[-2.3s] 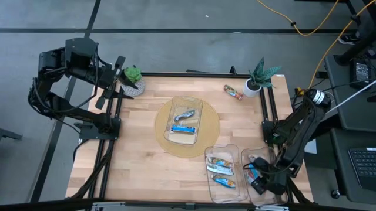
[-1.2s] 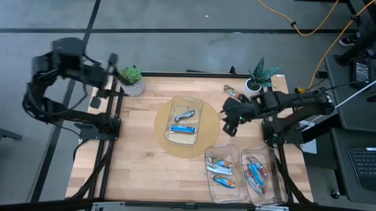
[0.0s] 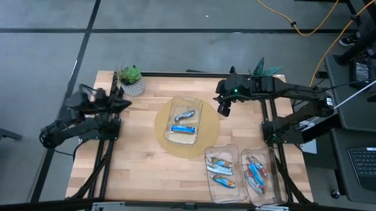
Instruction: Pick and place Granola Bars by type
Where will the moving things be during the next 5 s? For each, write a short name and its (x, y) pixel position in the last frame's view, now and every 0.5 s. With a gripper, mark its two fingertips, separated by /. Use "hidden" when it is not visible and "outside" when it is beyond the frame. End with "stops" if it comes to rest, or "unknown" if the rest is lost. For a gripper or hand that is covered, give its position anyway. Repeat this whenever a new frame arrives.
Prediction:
robot's left gripper: (133, 103)/(133, 103) (145, 113)/(145, 113) (148, 121)/(148, 121) (149, 125)/(149, 125) (151, 125)/(151, 125) (149, 121)/(149, 121) stops
robot's right gripper: (214, 99)/(216, 93) (213, 98)/(215, 92) (213, 96)/(216, 90) (214, 96)/(216, 90) (214, 97)/(216, 91) (215, 98)/(217, 92) (216, 98)/(218, 92) (225, 94)/(230, 88) (231, 96)/(240, 89) (229, 99)/(239, 93) (231, 98)/(241, 93)

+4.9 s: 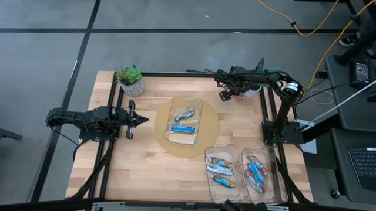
robot's right gripper: (231, 98)/(241, 93) (229, 98)/(240, 95) (229, 97)/(240, 94) (228, 97)/(239, 96) (226, 101)/(237, 99) (223, 96)/(235, 94) (227, 93)/(239, 92) (231, 94)/(240, 93) (232, 94)/(238, 94) (235, 96)/(235, 96) (232, 95)/(232, 95)

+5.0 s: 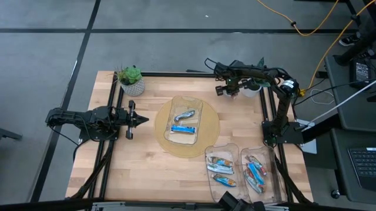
multicolored wrapped granola bar: (231, 93) (228, 92) (228, 94) (227, 96) (227, 97) (227, 97) (227, 97) (225, 96) (223, 95) (223, 93) (234, 92)
robot's right gripper: (232, 95)/(232, 95) (228, 92)/(228, 92) (228, 92)/(229, 92) (228, 90)/(231, 89) (225, 96)/(235, 92) (227, 100)/(237, 97) (227, 101)/(233, 99) (226, 103)/(226, 103) (227, 105)/(227, 105) (230, 97)/(230, 97) (235, 94)/(235, 94)

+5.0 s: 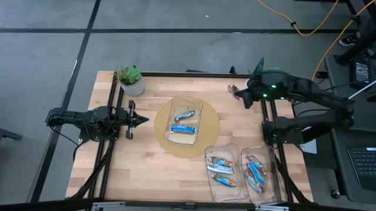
multicolored wrapped granola bar: (234, 92) (250, 104) (253, 120) (256, 136) (259, 152) (261, 164) (262, 175) (257, 178) (254, 178) stops
robot's right gripper: (235, 94)/(235, 94) (248, 103)/(248, 103) (264, 129)/(264, 129) (264, 142)/(264, 142) (265, 151)/(265, 151) (270, 162)/(270, 162) (265, 169)/(265, 169) (259, 170)/(259, 169) (257, 170)/(257, 168) (251, 164)/(250, 154) (223, 139)/(222, 129)

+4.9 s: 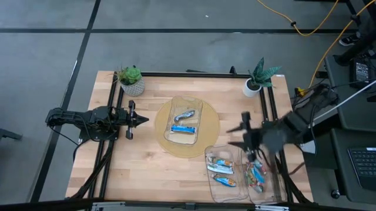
robot's right gripper: (231, 145)/(229, 134) (212, 117)/(211, 113) (216, 108)/(215, 107) (247, 109)/(247, 109) (249, 108)/(249, 108) (241, 116)/(241, 116) (235, 118)/(235, 118) stops

